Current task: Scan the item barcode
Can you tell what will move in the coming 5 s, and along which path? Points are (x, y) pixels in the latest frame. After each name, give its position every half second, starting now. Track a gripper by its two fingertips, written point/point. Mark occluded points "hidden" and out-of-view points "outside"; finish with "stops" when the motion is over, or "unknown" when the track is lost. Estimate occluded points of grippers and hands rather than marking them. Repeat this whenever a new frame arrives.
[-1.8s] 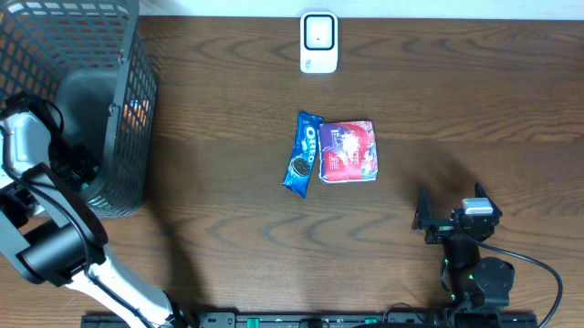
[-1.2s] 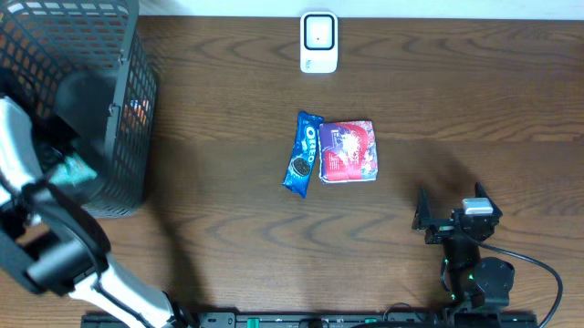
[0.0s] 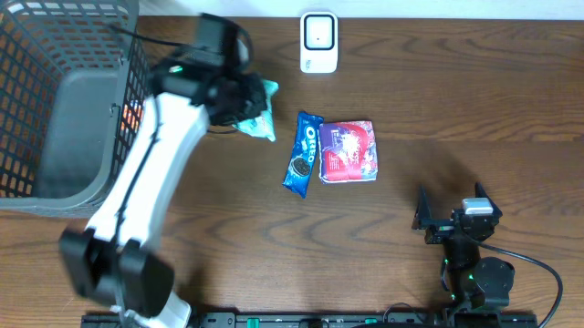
teal snack packet: (255, 111) (271, 141) (275, 147) stops
left gripper: (262, 97)/(259, 108) (278, 129)/(271, 136) (265, 72)/(266, 94) (100, 42)/(110, 62) (65, 47)/(76, 64) (80, 78)/(91, 98) (101, 91)/(107, 113) (109, 95)/(109, 117) (113, 106)/(109, 129) (118, 103)/(114, 128) (122, 101)/(119, 126)

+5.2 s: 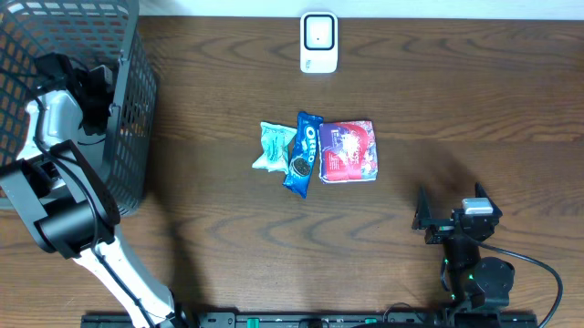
small orange pack: (133, 117) (128, 115) (37, 77) (109, 104) (181, 131) (237, 153) (230, 158) (226, 160) (227, 161) (234, 161) (243, 156)
left gripper: (124, 100)/(120, 126) (121, 105)/(120, 122) (27, 70)/(33, 88) (106, 96)/(105, 110) (184, 122)/(176, 131) (245, 135)/(235, 143) (240, 101)/(240, 123) (235, 102)/(237, 126) (239, 149)/(220, 158) (245, 160)/(223, 170) (250, 144)/(230, 153)

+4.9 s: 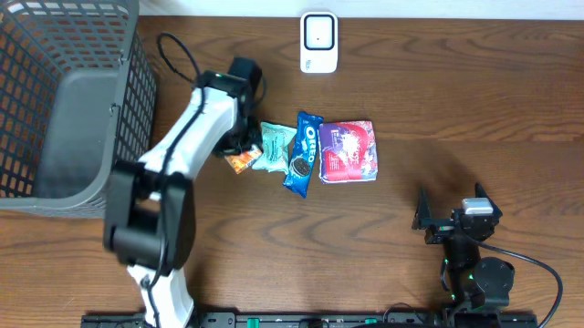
small orange pack: (243, 157) (243, 155) (243, 155) (250, 159) (256, 160) stops
left gripper: (252, 148)/(232, 155) (241, 132)/(223, 144) (240, 137)/(225, 147) (246, 149)/(236, 158) (240, 138)/(235, 149) (221, 102)/(225, 126) (215, 118)/(220, 144) (212, 128)/(217, 155) stops
right gripper: (422, 188)/(478, 183) (422, 188)/(478, 183) (422, 188)/(478, 183) (422, 188)/(478, 183) (422, 188)/(478, 183) (422, 188)/(478, 183) (422, 188)/(478, 183) (422, 186)/(478, 180) (426, 187)/(483, 175) (436, 198)/(494, 174) (435, 173)/(498, 148)

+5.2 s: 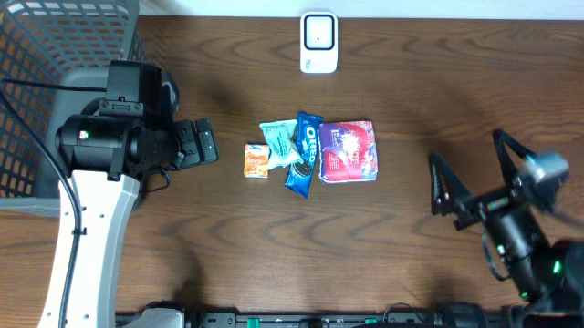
right gripper: (433, 154)/(497, 130) (389, 162)/(403, 177) (391, 138)/(409, 165) (377, 140)/(393, 160) (365, 143)/(378, 155) (361, 151)/(372, 157) (366, 149)/(375, 156) (369, 143)/(375, 153) (366, 138)/(373, 151) (355, 145)/(364, 155) (358, 149)/(367, 158)

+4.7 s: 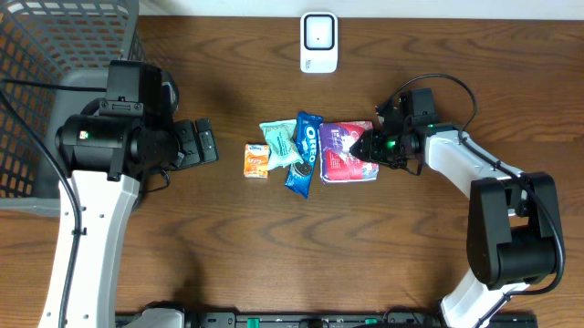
purple and red package: (349, 152) (356, 153) (410, 145) (465, 138) (454, 142) (419, 153) (417, 160) (416, 160) (407, 158) (393, 154) (378, 149)
right gripper: (350, 149)/(360, 158) (363, 150)/(371, 158) (406, 142)/(411, 156) (458, 130)/(459, 145) (446, 135)/(443, 147) (408, 142)/(400, 157) (409, 124)/(404, 145) (431, 130)/(427, 149) (436, 139)/(430, 157) (428, 137)/(422, 156) (421, 135)/(414, 155)

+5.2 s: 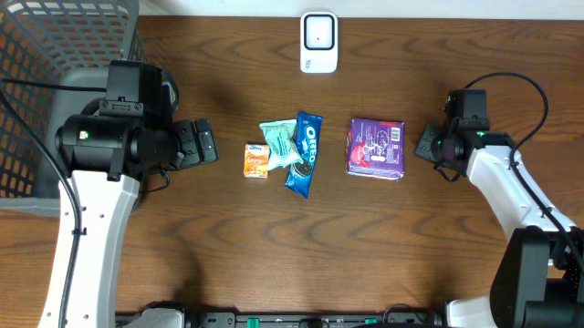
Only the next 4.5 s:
purple and red package: (375, 149) (372, 149) (357, 147) stops
right gripper: (424, 133)/(416, 153) (400, 139)/(394, 157) (403, 124)/(398, 142) (353, 132)/(352, 156) (321, 139)/(324, 169) (308, 125)/(311, 156) (306, 120)/(308, 151) (334, 133)/(340, 157) (334, 133)/(341, 155) (336, 131)/(341, 150)

